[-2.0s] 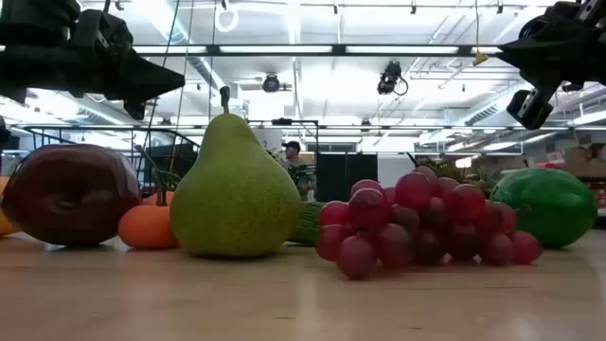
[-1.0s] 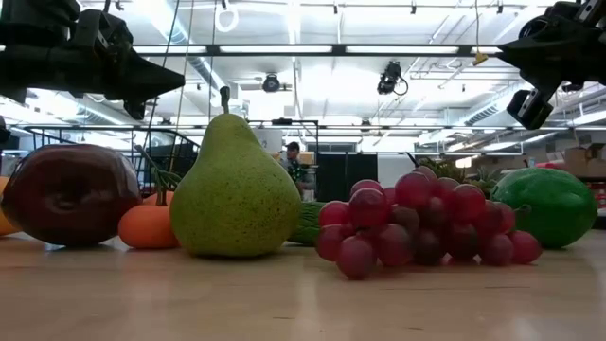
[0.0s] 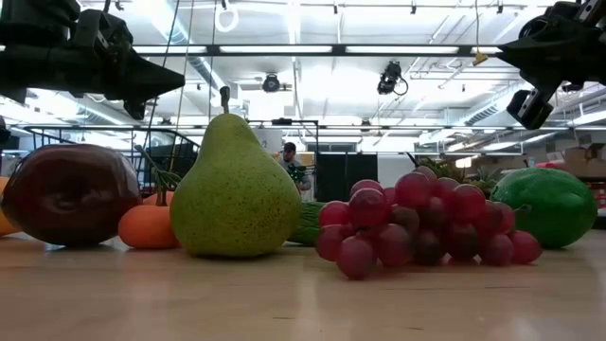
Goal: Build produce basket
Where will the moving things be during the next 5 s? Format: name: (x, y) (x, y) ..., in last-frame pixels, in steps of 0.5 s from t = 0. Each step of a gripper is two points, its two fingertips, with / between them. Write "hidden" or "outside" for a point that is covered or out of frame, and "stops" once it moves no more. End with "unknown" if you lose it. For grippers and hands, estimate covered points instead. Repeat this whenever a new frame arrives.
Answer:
robot's left gripper: (185, 83)/(185, 81) (185, 84)/(185, 81) (184, 45)/(183, 42) (188, 14)/(186, 7) (221, 35)/(221, 17) (243, 75)/(246, 60) (248, 78)/(251, 63) (249, 76)/(252, 62) (248, 77)/(251, 62) (246, 77)/(248, 61) (247, 107)/(249, 95)
robot's right gripper: (498, 54)/(496, 58) (498, 54)/(496, 58) (498, 54)/(496, 58) (491, 57)/(489, 61) (472, 62)/(471, 65) (469, 56)/(468, 59) (469, 0)/(466, 18) outside/(417, 5) (368, 47)/(375, 61) (355, 66)/(362, 78) (336, 94)/(343, 103)

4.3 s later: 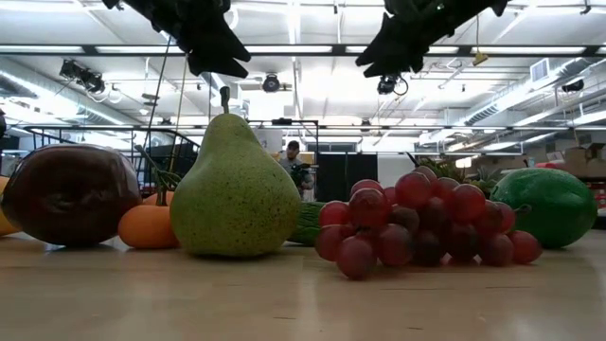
dark grape bunch: hidden hidden hidden hidden hidden hidden hidden hidden hidden (251, 106) (228, 89)
robot's left gripper: (247, 77)/(250, 60) (246, 96)/(249, 81) (239, 116)/(241, 105) (236, 108)/(241, 98) (240, 117)/(244, 107) (237, 96)/(241, 83) (227, 84)/(231, 69) (221, 78)/(223, 61) (212, 85)/(215, 71) (207, 78)/(211, 64) (199, 40)/(202, 20)
robot's right gripper: (356, 65)/(363, 76) (351, 76)/(358, 86) (318, 109)/(325, 118) (296, 121)/(305, 130) (275, 130)/(285, 138) (232, 180)/(246, 180) (251, 202)/(263, 198) (260, 205)/(266, 201) (263, 178)/(263, 177) (264, 103)/(265, 103) (236, 77)/(236, 77)

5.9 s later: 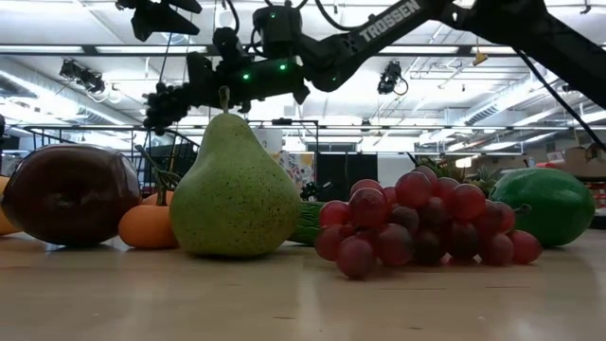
dark grape bunch: (166, 107) (148, 187) (147, 193) stops
robot's left gripper: (200, 33)/(202, 12) (198, 36)/(200, 15) (195, 40)/(197, 20) (195, 40)/(197, 20) (199, 47)/(202, 27) (200, 45)/(201, 21) (140, 72)/(130, 45) (51, 112)/(28, 90) (17, 154)/outside (13, 172)/outside (21, 175)/outside
robot's right gripper: (176, 95)/(178, 95) (175, 110)/(190, 116) (208, 114)/(227, 119) (267, 117)/(279, 123) (327, 98)/(339, 109) (354, 104)/(367, 119) (346, 94)/(359, 111) (349, 86)/(359, 103) (349, 90)/(359, 104) stops

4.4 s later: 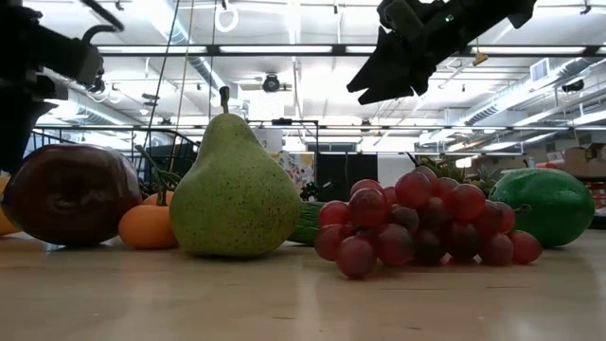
yellow mango: (2, 206) (2, 206) (2, 206) (3, 200) (19, 180) (95, 117) (157, 70) (155, 93) (141, 110) (131, 122) (135, 122)
robot's left gripper: (13, 172)/outside (20, 174)/outside outside outside outside (128, 76)/(121, 83) (162, 81)/(163, 93) (150, 99)/(155, 111) (127, 116)/(128, 131) (133, 112)/(132, 129) (134, 112)/(132, 129)
robot's right gripper: (350, 91)/(360, 103) (351, 90)/(361, 102) (352, 90)/(361, 102) (352, 90)/(361, 102) (353, 93)/(363, 105) (355, 92)/(364, 104) (362, 87)/(370, 101) (382, 87)/(389, 102) (393, 71)/(398, 91) (394, 67)/(400, 89) (399, 61)/(404, 84)

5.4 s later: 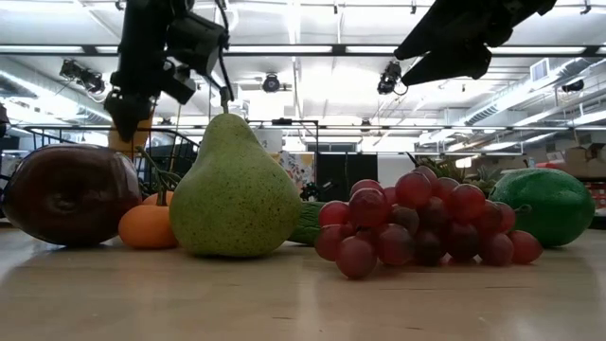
yellow mango: (131, 134) (141, 141) (151, 149) (180, 94) (176, 99) (159, 120) (143, 142) (171, 169) (172, 185) stops
robot's left gripper: (132, 122)/(126, 141) (151, 128)/(149, 147) (149, 128)/(145, 146) (176, 83)/(182, 100) (173, 88)/(177, 104) (155, 99)/(146, 116) (136, 115)/(121, 138) (151, 100)/(141, 122) (163, 96)/(163, 110) (171, 89)/(169, 63) (137, 21)/outside
robot's right gripper: (398, 60)/(404, 84) (397, 61)/(404, 84) (397, 61)/(404, 84) (401, 59)/(406, 83) (405, 54)/(410, 79) (406, 53)/(410, 79) (409, 51)/(412, 77) (404, 52)/(411, 75) (398, 49)/(405, 69) (361, 11)/(371, 30) (370, 43)/(378, 59)

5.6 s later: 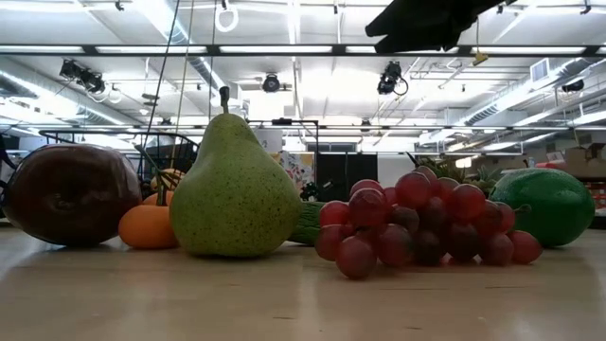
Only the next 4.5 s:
tangerines on a stem: (156, 217) (156, 217) (156, 217) (156, 217) (156, 217) (156, 215) (155, 195) (161, 158) (171, 100) (180, 89)
dark red apple: (71, 195) (71, 195) (71, 195) (71, 195) (71, 195) (66, 195) (46, 194) (42, 192) (47, 193) (55, 193)
robot's left gripper: outside (164, 77)/(158, 25) (175, 136)/(174, 127) (176, 157)/(174, 150) (172, 187)/(167, 196) (171, 196)/(166, 207) (168, 198)/(167, 200) (169, 149)/(169, 149) (171, 98)/(170, 98) (177, 90)/(177, 90)
robot's right gripper: (368, 35)/(376, 52) (368, 33)/(376, 50) (369, 38)/(376, 52) (366, 48)/(373, 58) (361, 52)/(367, 63) (360, 64)/(365, 76) (354, 74)/(361, 84) (354, 74)/(361, 83) (357, 80)/(363, 89) (358, 87)/(364, 95)

